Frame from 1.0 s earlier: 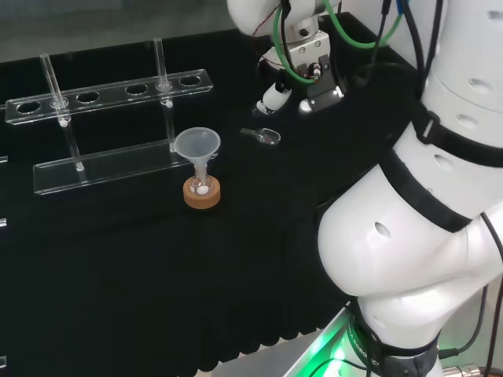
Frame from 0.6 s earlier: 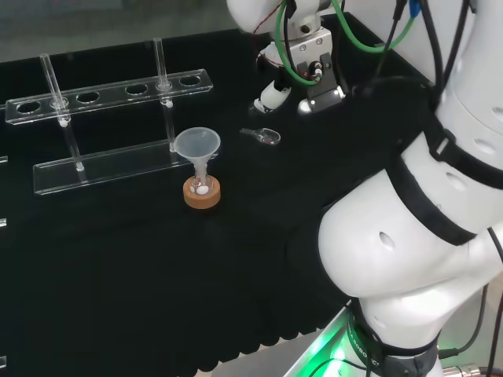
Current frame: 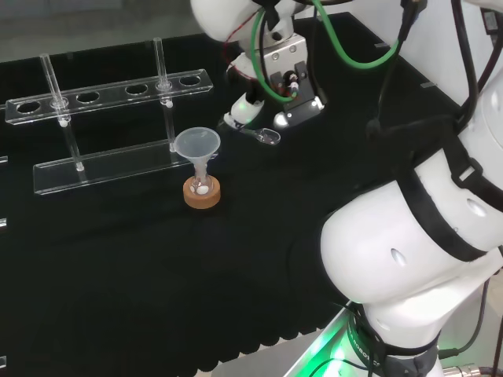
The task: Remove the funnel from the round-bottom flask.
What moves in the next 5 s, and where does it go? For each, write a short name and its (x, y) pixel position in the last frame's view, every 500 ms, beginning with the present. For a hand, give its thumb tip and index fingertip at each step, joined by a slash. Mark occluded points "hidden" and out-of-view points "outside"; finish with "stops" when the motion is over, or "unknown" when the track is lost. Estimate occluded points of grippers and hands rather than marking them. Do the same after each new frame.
translucent plastic funnel: (198, 149) (198, 149) (198, 149) (198, 149) (198, 149) (198, 149) (198, 149) (198, 149) (198, 149) (199, 144) (200, 138)
robot hand: (223, 126)/(230, 85) (202, 138)/(206, 89) (191, 147)/(193, 100) (188, 151)/(188, 108) (185, 155)/(183, 117) (183, 160)/(180, 125) (184, 167)/(182, 132) (186, 171)/(185, 138) (193, 172)/(189, 145) (197, 167)/(194, 142) (200, 160)/(198, 136)

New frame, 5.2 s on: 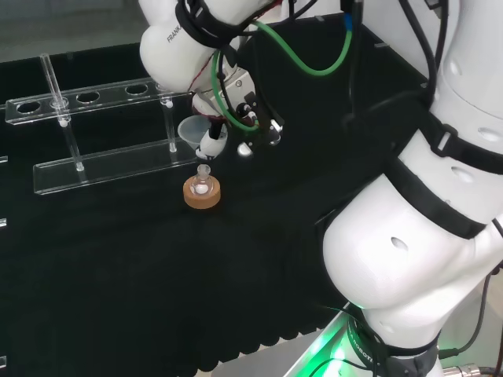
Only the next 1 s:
translucent plastic funnel: (200, 135) (194, 119) (189, 109)
robot hand: (201, 157)/(200, 134) (195, 142)/(192, 119) (191, 133)/(188, 110)

